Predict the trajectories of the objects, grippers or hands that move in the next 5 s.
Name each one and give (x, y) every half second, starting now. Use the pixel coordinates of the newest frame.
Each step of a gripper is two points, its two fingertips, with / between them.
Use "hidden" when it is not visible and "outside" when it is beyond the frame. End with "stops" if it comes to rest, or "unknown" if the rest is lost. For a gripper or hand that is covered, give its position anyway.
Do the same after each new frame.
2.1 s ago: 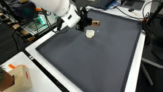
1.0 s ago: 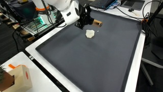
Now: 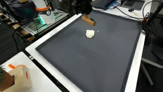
wooden hand roller: (88, 19) (88, 17) (86, 19) (83, 23) (79, 27) (72, 26) (73, 26) (76, 28) (78, 29) (81, 30) (81, 30)
gripper: (82, 16)/(87, 11) (83, 11)/(87, 7) (82, 11)/(87, 8) (80, 17)/(86, 16) (75, 17)/(82, 19) (70, 14)/(76, 18) (73, 16)/(79, 20) (77, 17)/(82, 21) (80, 19)/(85, 23) (82, 20)/(86, 24) (83, 21)/(87, 25)

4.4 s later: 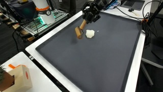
wooden hand roller: (80, 30) (81, 30) (81, 31) (81, 32) (81, 33) (82, 34) (83, 34) (84, 33) (86, 33) (88, 29) (89, 23)
gripper: (82, 20)/(86, 24) (83, 21)/(87, 24) (83, 22)/(87, 25) (83, 23)/(86, 27) (82, 25)/(86, 28) (84, 26)/(88, 28) (85, 26)/(89, 28) (86, 25)/(89, 27) (88, 25)/(91, 26) (90, 21)/(92, 21) (91, 15)/(91, 14)

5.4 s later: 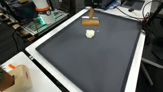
wooden hand roller: (91, 18) (92, 19) (92, 19) (90, 23) (89, 26) (90, 27) (90, 28) (91, 29) (92, 30) (94, 30) (95, 31)
gripper: (94, 10)/(93, 9) (94, 9)/(92, 8) (96, 12)/(94, 10) (95, 18)/(91, 15) (94, 21)/(90, 19) (94, 23)/(89, 21) (95, 23)/(90, 22) (96, 23)/(91, 22) (97, 23)/(92, 22) (98, 23)/(93, 23) (99, 24)/(94, 23)

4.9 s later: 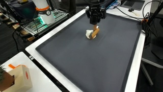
wooden hand roller: (95, 31) (94, 31) (92, 30) (90, 29) (88, 29) (87, 28) (87, 26) (87, 22) (87, 20) (88, 20) (92, 19)
gripper: (99, 24)/(94, 23) (99, 24)/(93, 23) (97, 23)/(92, 23) (96, 23)/(90, 22) (94, 23)/(88, 22) (92, 23)/(87, 22) (92, 21)/(87, 19) (93, 14)/(87, 13) (93, 12)/(87, 11) (93, 12)/(87, 12) (95, 14)/(91, 12)

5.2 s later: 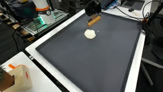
wooden hand roller: (94, 19) (97, 18) (99, 19) (99, 20) (98, 21) (97, 22) (97, 23) (96, 23) (95, 23) (94, 24) (92, 24)
gripper: (96, 15)/(92, 12) (98, 17)/(96, 13) (98, 20)/(97, 15) (97, 22)/(97, 17) (96, 23)/(97, 18) (95, 25)/(96, 19) (94, 26)/(96, 20) (93, 26)/(95, 20) (92, 24)/(94, 18) (91, 22)/(93, 17) (90, 19)/(92, 16)

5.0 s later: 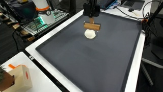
wooden hand roller: (92, 24) (92, 24) (90, 24) (84, 22) (81, 22) (78, 24) (77, 26) (78, 27) (80, 28) (82, 28) (83, 29)
gripper: (90, 19)/(92, 16) (90, 18)/(92, 15) (89, 18)/(92, 15) (81, 14)/(86, 13) (79, 13)/(85, 14) (77, 15)/(82, 17) (77, 17)/(82, 19) (78, 18)/(83, 21) (81, 18)/(86, 21) (83, 19)/(88, 22) (84, 20)/(88, 23)

